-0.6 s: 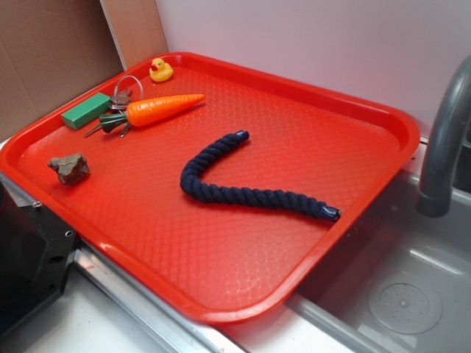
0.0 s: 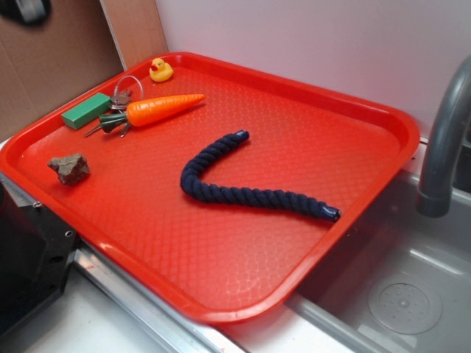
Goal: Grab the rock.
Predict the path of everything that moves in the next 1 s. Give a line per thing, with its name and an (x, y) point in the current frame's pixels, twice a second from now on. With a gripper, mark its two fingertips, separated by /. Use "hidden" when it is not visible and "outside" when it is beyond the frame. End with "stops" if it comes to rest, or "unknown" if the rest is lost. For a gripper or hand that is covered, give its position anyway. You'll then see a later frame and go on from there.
robot's right gripper: outside (46, 114)/(76, 135) (76, 150)/(100, 176)

